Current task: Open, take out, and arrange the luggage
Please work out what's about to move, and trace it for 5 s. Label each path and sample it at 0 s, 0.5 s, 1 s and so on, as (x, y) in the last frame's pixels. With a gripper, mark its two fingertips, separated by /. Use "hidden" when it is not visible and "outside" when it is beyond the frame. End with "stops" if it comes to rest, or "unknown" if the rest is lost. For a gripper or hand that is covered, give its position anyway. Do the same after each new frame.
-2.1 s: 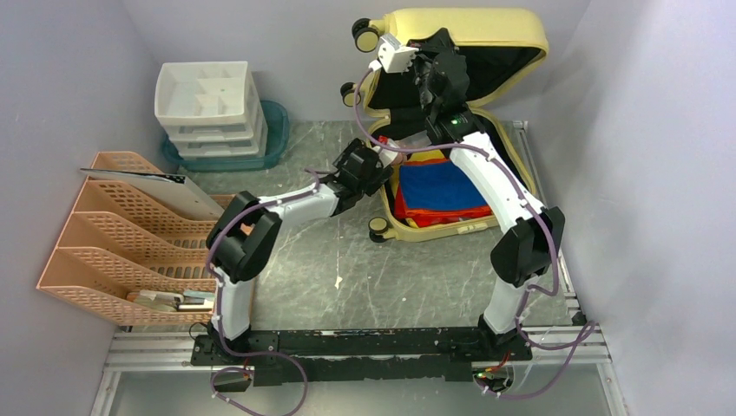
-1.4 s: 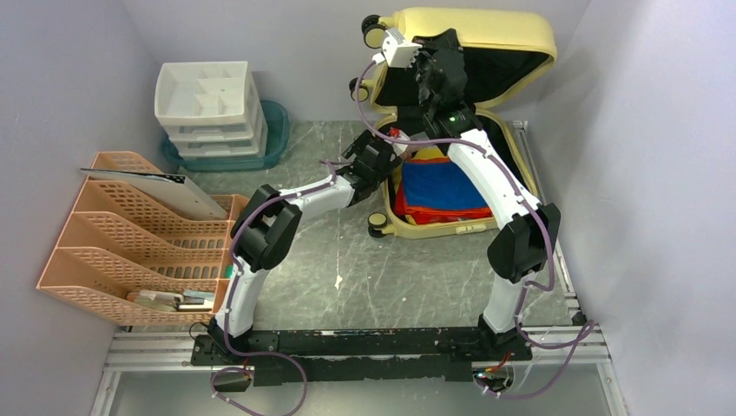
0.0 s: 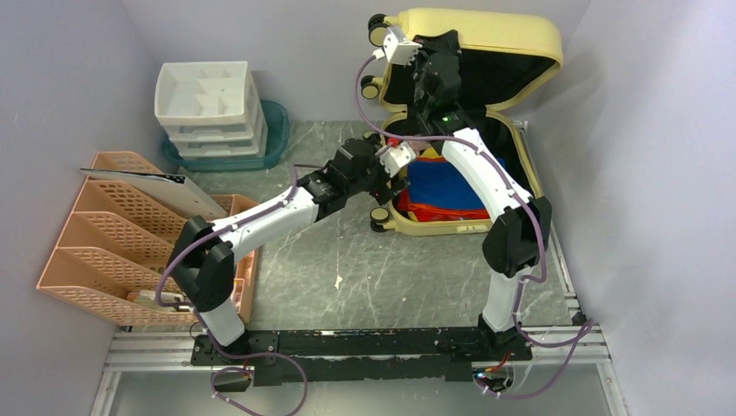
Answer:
robot's left gripper: (380, 158)/(399, 186) (413, 210)/(422, 239) (426, 228)/(426, 230) (422, 236)/(422, 239) (418, 222)/(421, 254) (380, 187)/(390, 219) (349, 159)/(370, 184) (339, 118)/(366, 136) (341, 94)/(371, 109) (346, 81)/(375, 95) (353, 76)/(380, 90)
robot's right gripper: (451, 35)/(452, 33) (452, 36)/(454, 34) (453, 37)/(454, 35) (447, 39)/(448, 36) (441, 38)/(444, 34) (425, 58)/(445, 33) (427, 53)/(449, 26) (429, 45)/(453, 19) (437, 43)/(462, 19) (431, 46)/(458, 19) (426, 52)/(459, 22)

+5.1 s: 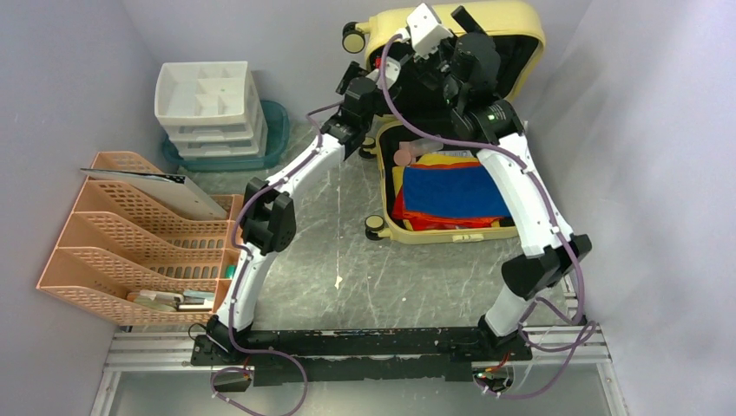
robot's left gripper: (353, 77)/(380, 92) (358, 81)/(385, 96) (360, 81)/(386, 98) (363, 87)/(389, 104) (329, 133)/(355, 157) (299, 194)/(319, 221) (301, 219)/(318, 246) stops
robot's right gripper: (432, 56)/(467, 25) (447, 23)/(480, 5) outside (486, 8)/outside (470, 147)/(505, 130) (504, 147)/(536, 140) (501, 143)/(529, 138) (509, 147)/(522, 146) (512, 147)/(514, 147) stops

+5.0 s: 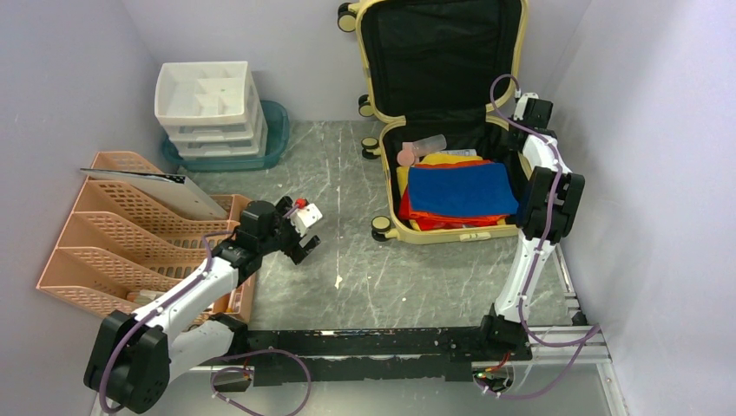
yellow suitcase: (449, 121) (459, 121) (476, 120) (478, 120) (486, 120) (492, 120) stops
robot's right gripper: (518, 146)/(519, 146) (528, 147)/(529, 147) (541, 150)/(543, 150) (543, 150)/(544, 150) (549, 151)/(551, 151) (554, 152)/(556, 152) (547, 158)/(568, 159) (548, 158)/(576, 160) (486, 131)/(516, 125) (430, 158)/(456, 147) (409, 167)/(434, 158)

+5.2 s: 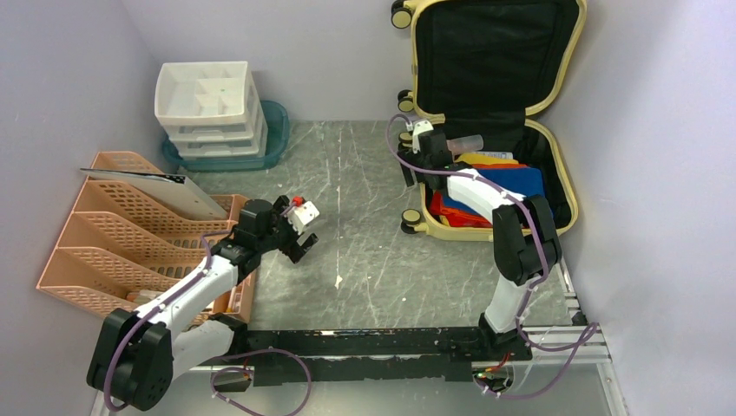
robot's left gripper: (294, 218)/(312, 243) (294, 218)/(312, 243) (294, 218)/(312, 243) (293, 218)/(312, 243) (292, 217)/(311, 242) (268, 128)/(298, 151) (227, 76)/(262, 90) (175, 84)/(211, 87) (183, 95)/(215, 94) (190, 100)/(214, 99) (197, 105)/(208, 104)
robot's right gripper: (410, 174)/(435, 165) (422, 169)/(446, 163) (423, 169)/(446, 165) (425, 170)/(447, 167) (424, 168)/(453, 161) (420, 158)/(447, 137) (415, 194)/(437, 171) stops

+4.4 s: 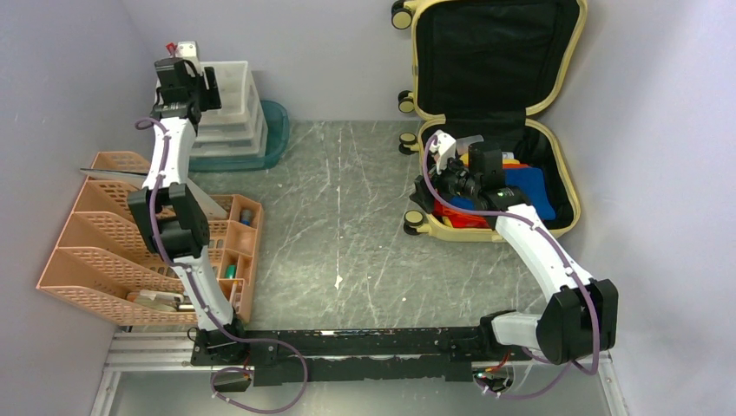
white drawer organizer: (210, 109) (211, 108) (212, 107) (213, 107) (213, 100) (245, 85) (306, 104) (346, 159) (346, 178) (346, 196) (344, 210)
robot's left gripper: (189, 98)/(215, 96) (195, 103)/(208, 102) (201, 103)/(201, 103) (205, 106)/(205, 106) (202, 94)/(202, 94) (222, 74)/(222, 74) (297, 93)/(297, 93) (330, 145)/(330, 145) (330, 164)/(330, 164) (328, 179)/(328, 179) (329, 194)/(329, 194)
robot's right gripper: (411, 196)/(433, 173) (411, 196)/(433, 174) (411, 196)/(433, 174) (412, 196)/(434, 174) (413, 196)/(435, 174) (415, 194)/(438, 173) (436, 179)/(466, 163) (453, 167)/(486, 156) (450, 169)/(482, 157) (433, 179)/(460, 165) (419, 189)/(440, 174)

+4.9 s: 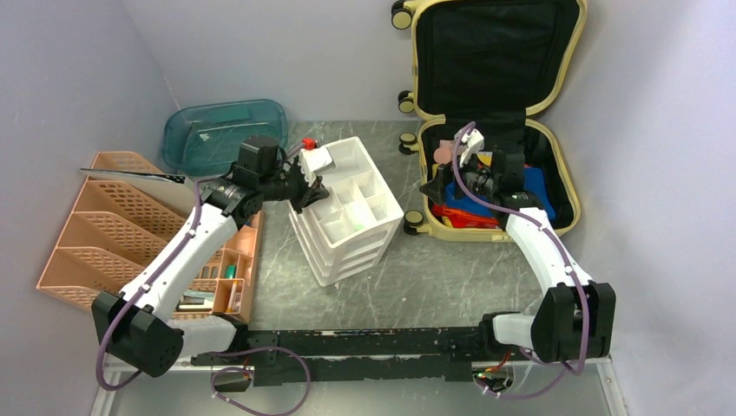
robot's left gripper: (329, 194)/(329, 194) (324, 188)/(327, 197) (298, 161)/(316, 187) (289, 180)/(302, 200) (299, 192)/(306, 207) (304, 194)/(311, 209) (310, 196)/(316, 212) (299, 182)/(313, 202) (263, 169)/(287, 184) (259, 181)/(283, 194) (268, 188)/(292, 201)
robot's right gripper: (421, 187)/(443, 172) (412, 192)/(430, 179) (406, 197)/(421, 184) (401, 181)/(401, 180) (385, 198)/(386, 198) (372, 216)/(372, 216) (363, 214)/(363, 214) (381, 209)/(381, 209) (405, 166)/(420, 159) (377, 160)/(397, 137) (371, 174)/(390, 150)

